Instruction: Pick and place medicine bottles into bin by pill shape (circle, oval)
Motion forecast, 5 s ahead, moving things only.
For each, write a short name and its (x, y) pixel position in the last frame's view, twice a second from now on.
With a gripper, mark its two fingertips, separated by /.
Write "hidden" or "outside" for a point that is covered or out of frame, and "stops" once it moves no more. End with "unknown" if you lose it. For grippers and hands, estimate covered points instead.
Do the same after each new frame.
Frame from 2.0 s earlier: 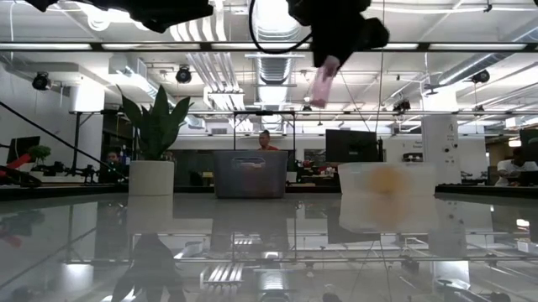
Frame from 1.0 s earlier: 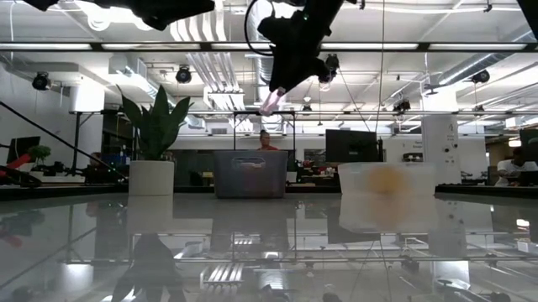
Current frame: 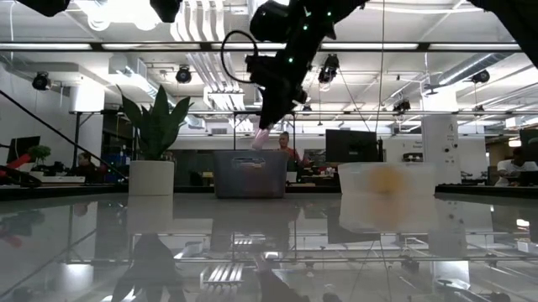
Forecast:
pink translucent medicine bottle: (261, 138) (261, 143) (260, 148) (260, 152) (257, 141) (258, 157) (258, 171) (258, 176) stops
robot's left gripper: outside outside outside outside outside outside outside outside (202, 13)/(201, 10) (164, 30)/(163, 27) (146, 31)/(146, 31)
robot's right gripper: (261, 127)/(266, 127) (259, 142)/(264, 141) (260, 142)/(264, 142) (260, 143)/(265, 142) (259, 129)/(263, 129) (259, 149)/(263, 150) (258, 151)/(263, 152) (261, 145)/(266, 145) (282, 91)/(283, 93) (350, 66)/(349, 68) (391, 60)/(388, 61)

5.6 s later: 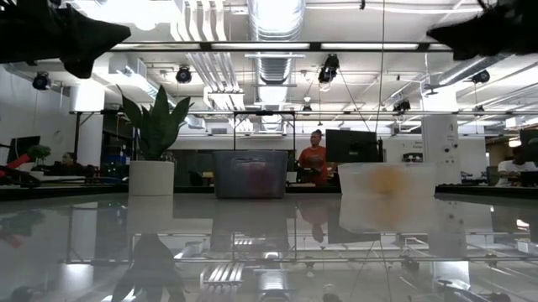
robot's left gripper: (131, 34)/(131, 34) (132, 54)/(132, 54) (135, 69)/(134, 69) stops
robot's right gripper: (423, 44)/(420, 46) (423, 57)/(419, 58) (419, 77)/(415, 79) stops

